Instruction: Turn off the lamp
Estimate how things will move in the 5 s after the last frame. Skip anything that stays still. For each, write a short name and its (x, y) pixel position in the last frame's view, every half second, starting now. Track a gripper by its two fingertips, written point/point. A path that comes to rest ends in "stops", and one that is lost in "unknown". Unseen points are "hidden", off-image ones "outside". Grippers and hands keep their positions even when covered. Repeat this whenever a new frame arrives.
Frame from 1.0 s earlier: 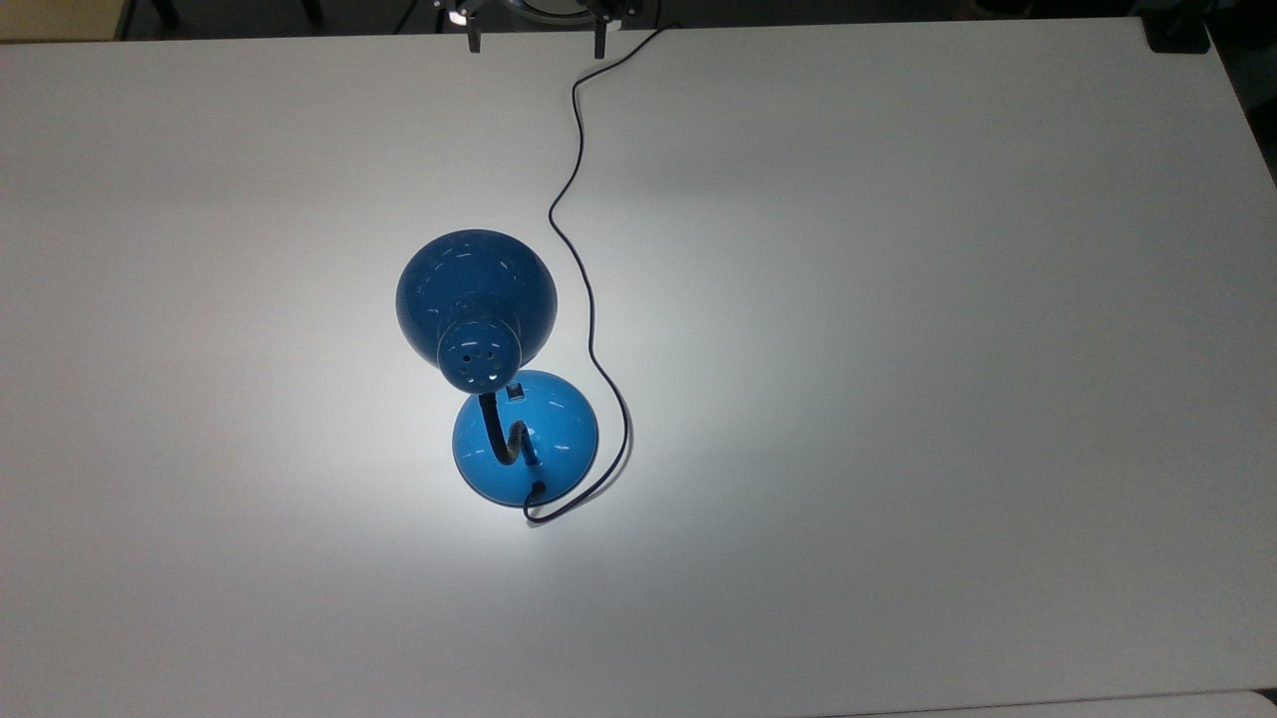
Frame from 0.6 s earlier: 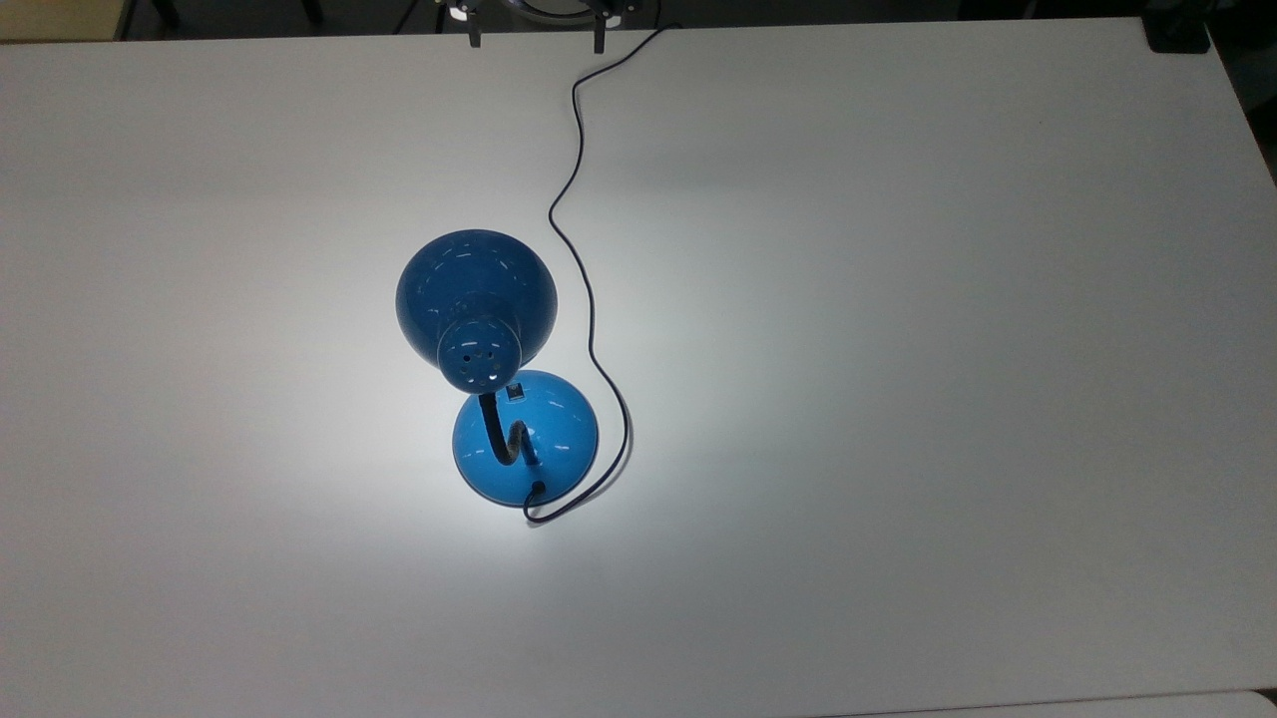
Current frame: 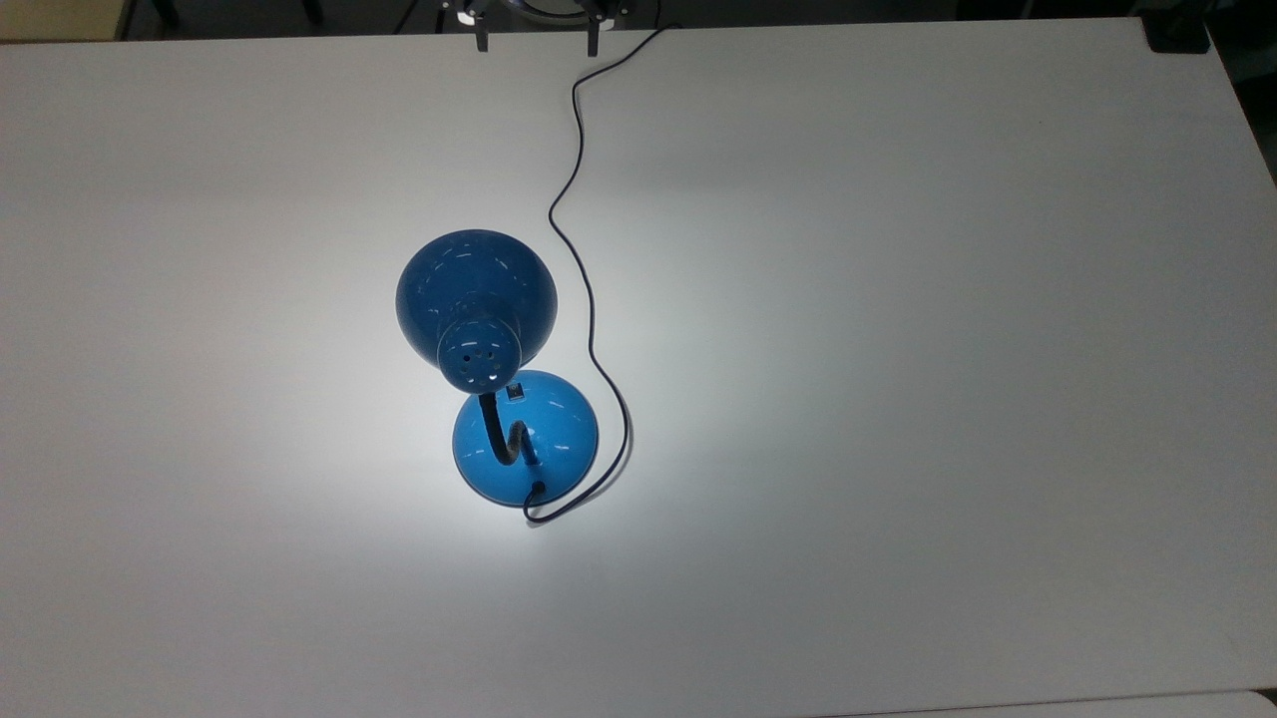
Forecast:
black two-finger robot gripper: (483, 50)/(593, 54) (530, 60)/(545, 62) (520, 78)/(530, 78) (493, 130)/(503, 130) (474, 211)/(484, 211) (481, 288)/(491, 288) (495, 345)/(505, 345) (502, 368)/(512, 368) (509, 384)/(517, 384) (509, 387)/(517, 387) (507, 373)/(516, 373)

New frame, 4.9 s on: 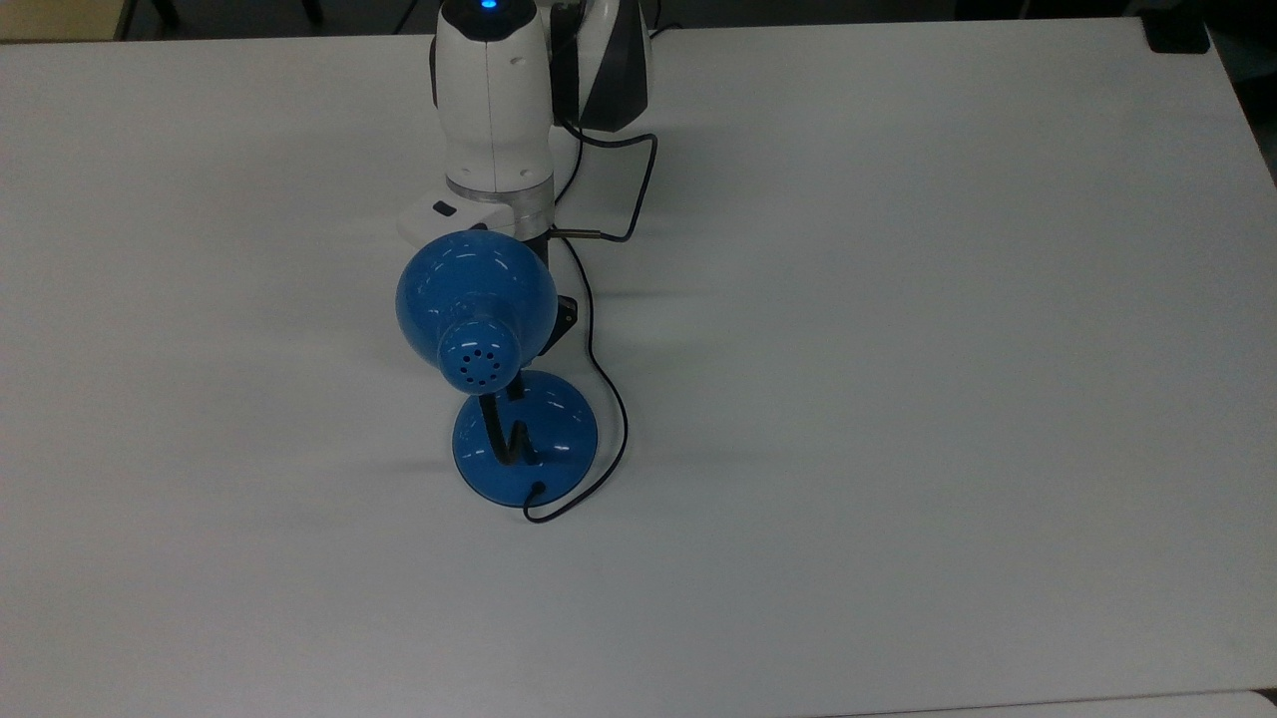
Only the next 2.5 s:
black two-finger robot gripper: (509, 387)/(517, 387) (502, 322)/(511, 322) (512, 192)/(522, 192) (521, 118)/(531, 118) (521, 84)/(531, 84) (489, 80)/(561, 82)

